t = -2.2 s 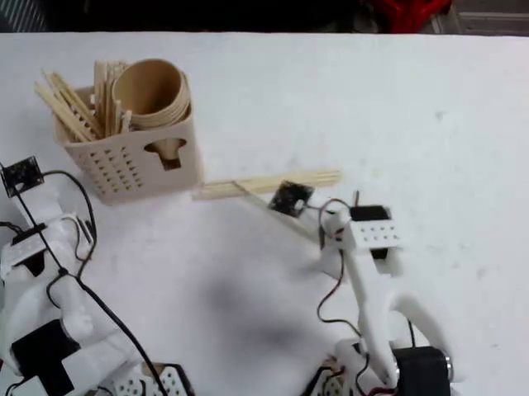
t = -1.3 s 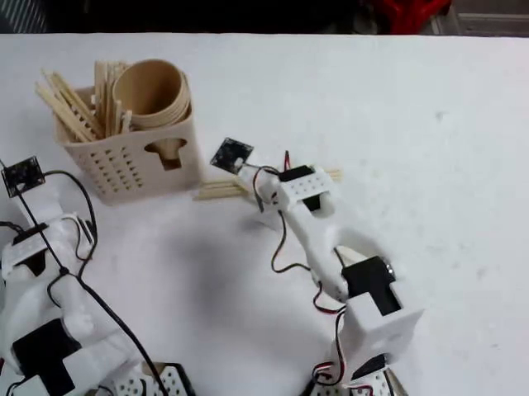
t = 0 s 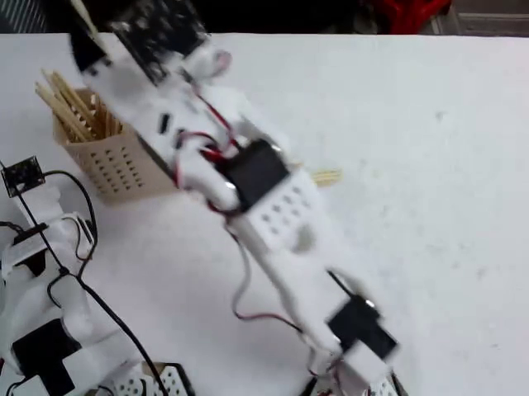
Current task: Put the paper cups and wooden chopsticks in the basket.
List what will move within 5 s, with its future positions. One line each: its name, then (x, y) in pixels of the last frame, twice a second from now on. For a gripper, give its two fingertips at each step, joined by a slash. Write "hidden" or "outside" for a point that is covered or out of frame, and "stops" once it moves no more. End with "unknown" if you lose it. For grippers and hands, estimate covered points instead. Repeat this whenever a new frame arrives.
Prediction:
wooden chopstick: (104, 54) (55, 64) hidden (79, 132) stops
wooden chopstick: (271, 178) (271, 178) (271, 178) (271, 178) (271, 178) (271, 178) (271, 178) (271, 178) (271, 178) (270, 172) (267, 136)
left gripper: (55, 227)/(69, 223) (55, 227)/(69, 223) (55, 227)/(69, 223) (58, 225)/(73, 222) (58, 221)/(73, 224) (118, 217)/(131, 228) (189, 186)/(200, 200) (249, 158)/(256, 175) (259, 168)/(264, 183) (262, 168)/(265, 177) (257, 128)/(261, 135)
right gripper: (78, 25)/(90, 19) (19, 23)/(31, 18) (26, 35)/(48, 21) (129, 99)/(147, 84) (277, 162)/(297, 153) (339, 248)/(356, 240) (359, 266)/(373, 260) (370, 266)/(382, 262) (368, 266)/(380, 262) stops

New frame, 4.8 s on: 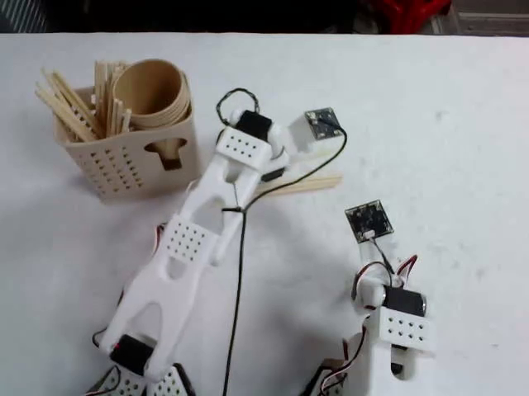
wooden chopstick: (268, 166) (267, 91) (155, 44) (81, 37) (86, 48) (102, 59) (107, 82) (103, 109) stops
wooden chopstick: (271, 185) (271, 185) (271, 185) (271, 185) (271, 185) (271, 185) (271, 185) (271, 185) (271, 185) (270, 181) (265, 161)
left gripper: (264, 163)/(266, 170) (247, 75)/(254, 83) (144, 23)/(156, 23) (78, 25)/(91, 23) (81, 36)/(92, 35) (95, 58)/(110, 57) (141, 100)/(158, 106) (199, 141)/(214, 156) (234, 162)/(243, 175) (262, 175)/(267, 186) (261, 156)/(264, 165)

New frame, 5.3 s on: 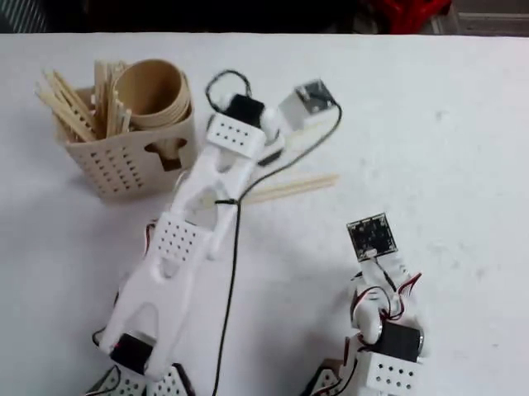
wooden chopstick: (261, 148) (258, 59) (136, 48) (91, 53) (91, 62) (95, 82) (105, 111) (112, 129) stops
wooden chopstick: (269, 191) (269, 191) (269, 191) (269, 191) (269, 191) (269, 191) (269, 191) (269, 191) (269, 191) (267, 185) (271, 113)
left gripper: (260, 145)/(263, 153) (233, 43)/(242, 49) (124, 51)/(135, 55) (85, 49)/(97, 50) (84, 54)/(101, 51) (134, 89)/(152, 91) (221, 138)/(234, 150) (269, 177)/(277, 193) (266, 184)/(271, 196) (266, 180)/(270, 189) (250, 99)/(257, 106)

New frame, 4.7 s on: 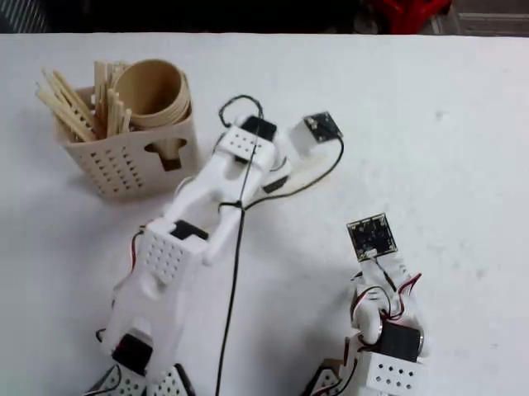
wooden chopstick: (266, 181) (274, 68) hidden (81, 47) (98, 57) (102, 84) (101, 111) stops
wooden chopstick: (264, 204) (264, 204) (264, 204) (264, 204) (264, 204) (264, 204) (264, 204) (264, 204) (264, 204) (264, 194) (243, 140)
left gripper: (266, 177)/(269, 184) (240, 46)/(249, 54) (91, 26)/(105, 27) (75, 56)/(87, 57) (93, 48)/(105, 47) (90, 71)/(110, 71) (136, 109)/(159, 116) (234, 169)/(247, 187) (261, 184)/(269, 199) (269, 185)/(274, 195) (244, 135)/(250, 141)

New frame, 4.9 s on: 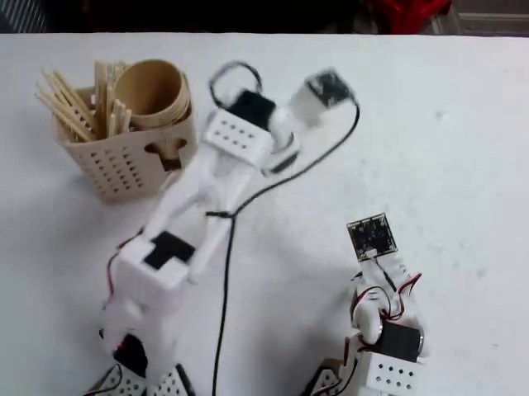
wooden chopstick: (264, 153) (157, 85) (91, 47) (88, 52) (95, 56) hidden (109, 124) stops
left gripper: (266, 148)/(271, 154) (154, 83)/(164, 86) (85, 47)/(98, 48) (81, 37)/(93, 38) (82, 38)/(100, 40) (74, 67)/(103, 66) (72, 142)/(106, 140) (104, 185)/(131, 183) (121, 219)/(137, 219) (123, 242)/(132, 244) (126, 244)/(135, 247)
right gripper: (367, 257)/(378, 254) (367, 257)/(378, 254) (367, 257)/(378, 254) (367, 257)/(378, 254) (367, 257)/(378, 254) (367, 257)/(378, 254) (359, 257)/(370, 253) (338, 259)/(349, 253) (343, 259)/(354, 255) (361, 260)/(372, 256) (365, 260)/(376, 257)

